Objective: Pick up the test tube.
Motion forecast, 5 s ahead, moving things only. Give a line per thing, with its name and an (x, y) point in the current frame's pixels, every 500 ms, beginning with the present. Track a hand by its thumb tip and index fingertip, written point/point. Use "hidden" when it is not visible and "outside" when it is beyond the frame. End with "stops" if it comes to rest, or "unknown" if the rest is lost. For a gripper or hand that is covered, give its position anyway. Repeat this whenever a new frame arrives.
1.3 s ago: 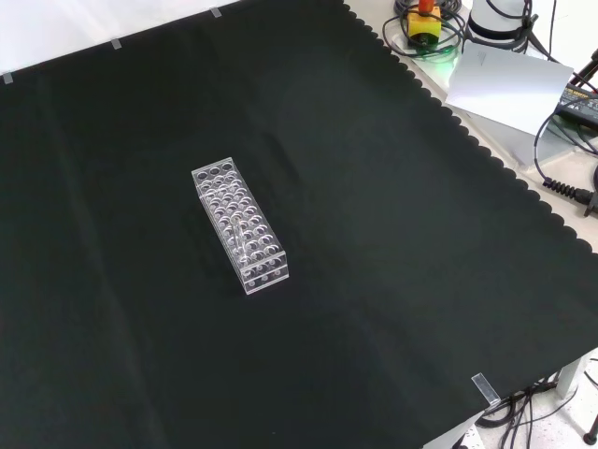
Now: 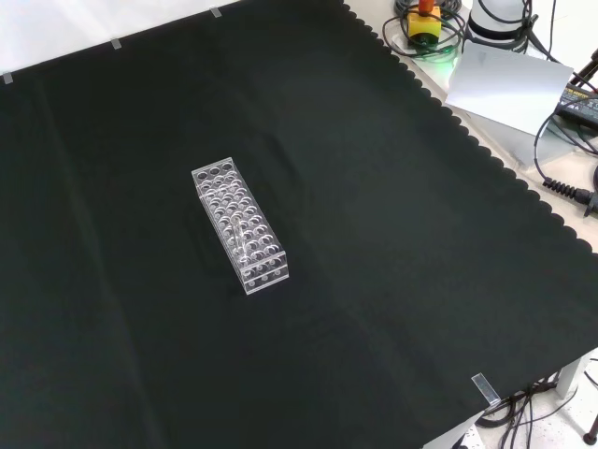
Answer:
white five-fingered robot hand: outside (278, 10)/(190, 0) (259, 55)/(178, 46) (248, 120)/(167, 121) (247, 161)/(173, 170) (253, 188)/(187, 201) (261, 209)/(200, 227) (261, 221)/(210, 236) (258, 230)/(221, 242) (257, 234)/(228, 243) (256, 237)/(233, 242)

